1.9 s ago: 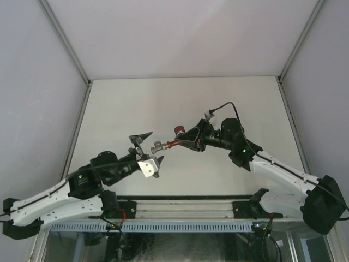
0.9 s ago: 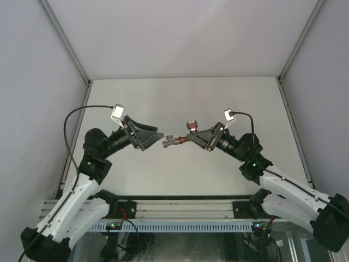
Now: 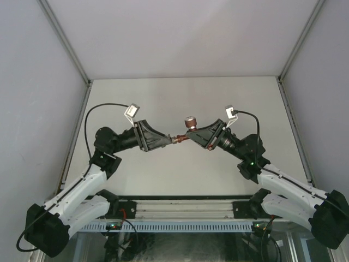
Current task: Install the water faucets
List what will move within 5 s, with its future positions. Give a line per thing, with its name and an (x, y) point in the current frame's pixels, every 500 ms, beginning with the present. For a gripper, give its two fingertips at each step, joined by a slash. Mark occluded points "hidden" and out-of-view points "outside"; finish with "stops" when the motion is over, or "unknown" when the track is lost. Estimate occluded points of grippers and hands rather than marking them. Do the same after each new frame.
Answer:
red-brown faucet: (189, 133) (189, 133) (188, 135) (188, 139) (189, 141) (188, 141) (189, 140) (192, 137) stops
silver metal tee fitting: (168, 140) (168, 141) (168, 143) (167, 146) (167, 147) (169, 149) (171, 149) (172, 146) stops
robot's left gripper: (171, 138)/(171, 140) (172, 141)/(171, 142) (170, 140)/(171, 144) (169, 144)/(170, 149) (169, 145)/(170, 151) (173, 145)/(174, 151) (169, 138)/(176, 157) (162, 135)/(173, 157) (158, 127)/(169, 137) (171, 134)/(173, 138) (177, 144)/(176, 148)
robot's right gripper: (186, 133)/(187, 131) (187, 133)/(187, 131) (185, 135)/(186, 135) (184, 140)/(185, 140) (185, 141)/(185, 141) (184, 140)/(184, 143) (184, 140)/(184, 143) (189, 135)/(190, 137) (189, 136)/(191, 134) stops

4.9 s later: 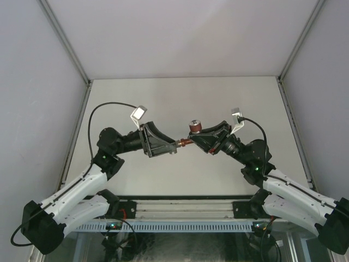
red-brown faucet: (194, 136) (192, 137) (190, 137) (185, 141) (185, 143) (187, 141) (192, 137) (197, 135) (200, 135) (197, 138) (195, 141)
silver metal tee fitting: (173, 146) (171, 147) (169, 147) (167, 152) (167, 154) (169, 151) (172, 146) (177, 141) (179, 141) (176, 143) (174, 146)
robot's left gripper: (177, 143)/(176, 147) (177, 148)/(176, 151) (172, 147)/(173, 152) (169, 151)/(172, 158) (169, 152)/(170, 158) (170, 149)/(172, 157) (163, 134)/(174, 154) (156, 131)/(168, 143) (163, 136)/(167, 133) (171, 135)/(167, 130) (180, 142)/(178, 138)
robot's right gripper: (189, 135)/(190, 132) (188, 135)/(189, 132) (185, 136)/(186, 135) (180, 141)/(181, 143) (179, 143)/(181, 146) (181, 142)/(182, 144) (186, 136)/(187, 137) (192, 133)/(194, 133) (195, 134)/(197, 132) (192, 138)/(194, 134) (189, 142)/(190, 137)

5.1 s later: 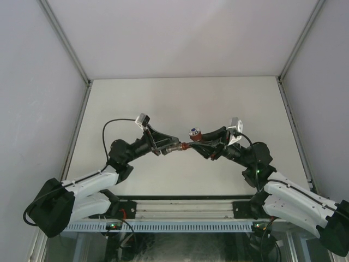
red-brown faucet: (195, 141) (196, 139) (196, 139) (195, 140) (196, 139) (197, 138) (197, 136) stops
robot's left gripper: (181, 142)/(178, 138) (180, 140)/(179, 138) (179, 139)/(178, 140) (177, 140)/(177, 142) (177, 138)/(179, 145) (168, 135)/(175, 143) (171, 136)/(176, 139) (177, 140)/(179, 141) (180, 138)/(179, 138) (182, 139)/(180, 140) (182, 142)/(181, 143)
robot's right gripper: (189, 142)/(190, 137) (191, 138)/(192, 134) (192, 138)/(193, 136) (190, 139)/(191, 138) (192, 137)/(194, 138) (193, 137)/(195, 138) (193, 134)/(194, 134) (192, 133)/(194, 132) (192, 135)/(193, 132) (193, 134)/(195, 132) (195, 134)/(197, 131)

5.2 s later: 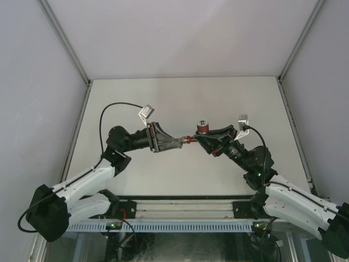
red-brown faucet: (200, 135) (201, 137) (200, 138) (197, 139) (191, 141) (190, 144) (189, 147) (190, 151) (187, 154) stops
silver metal tee fitting: (178, 142) (178, 144) (177, 144) (174, 144) (170, 145) (168, 145) (168, 146) (169, 149) (167, 149) (164, 150) (163, 150)
robot's left gripper: (182, 143)/(181, 144) (181, 143)/(181, 145) (181, 144)/(181, 146) (177, 143)/(178, 147) (169, 142)/(171, 147) (167, 140)/(169, 145) (170, 147)/(171, 152) (171, 149)/(172, 153) (169, 148)/(170, 153) (167, 149)/(168, 154) (166, 148)/(167, 154)
robot's right gripper: (195, 134)/(197, 131) (195, 137)/(198, 132) (195, 141)/(198, 135) (193, 142)/(193, 141) (186, 139)/(187, 146) (198, 151)/(206, 133) (196, 156)/(202, 134) (189, 155)/(190, 146) (187, 152)/(187, 149) (184, 153)/(184, 154) (185, 141)/(186, 149)

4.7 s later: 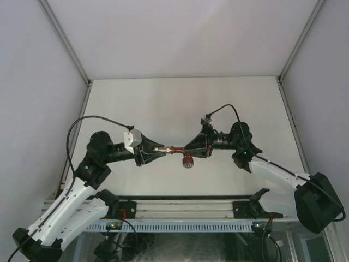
red-brown faucet: (185, 154) (186, 154) (187, 153) (186, 148) (185, 147) (185, 149) (188, 147) (187, 142) (186, 141) (186, 145) (187, 148)
silver metal tee fitting: (162, 150) (164, 150) (166, 148) (164, 144) (164, 143) (164, 143) (165, 144) (165, 146) (165, 148) stops
robot's left gripper: (165, 147)/(166, 153) (166, 148)/(167, 153) (168, 147)/(169, 152) (166, 143)/(167, 147) (166, 143)/(167, 146) (166, 141)/(167, 144) (167, 144)/(168, 148) (168, 146)/(168, 150) (167, 148)/(168, 153) stops
robot's right gripper: (183, 149)/(183, 153) (190, 139)/(194, 139) (203, 150)/(214, 125) (198, 157)/(202, 137) (189, 153)/(191, 139) (188, 149)/(189, 145) (191, 150)/(193, 145) (193, 143)/(194, 140) (193, 143)/(194, 142) (197, 141)/(203, 133) (196, 164)/(200, 141)

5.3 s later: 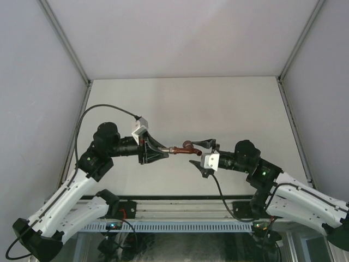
red-brown faucet: (188, 150) (190, 149) (188, 146) (185, 145) (185, 147) (185, 150) (185, 152) (185, 155) (184, 156) (186, 157) (188, 161)
silver metal tee fitting: (166, 150) (168, 147) (167, 145) (163, 143) (163, 144) (164, 147) (165, 148) (165, 148) (166, 147) (166, 148) (169, 151)
robot's left gripper: (168, 150)/(169, 155) (170, 147)/(171, 151) (169, 144)/(170, 149) (166, 141)/(167, 146) (165, 143)/(167, 148) (166, 145)/(167, 151) (166, 148)/(168, 152) (167, 147)/(169, 151) (168, 145)/(169, 150) (169, 145)/(170, 149) (171, 149)/(172, 153)
robot's right gripper: (190, 159)/(192, 143) (189, 153)/(190, 146) (191, 148)/(192, 145) (186, 148)/(187, 149) (190, 142)/(192, 142) (198, 150)/(207, 129) (195, 157)/(198, 137) (187, 161)/(189, 144) (185, 161)/(186, 149) (188, 156)/(189, 152) (191, 160)/(192, 155)

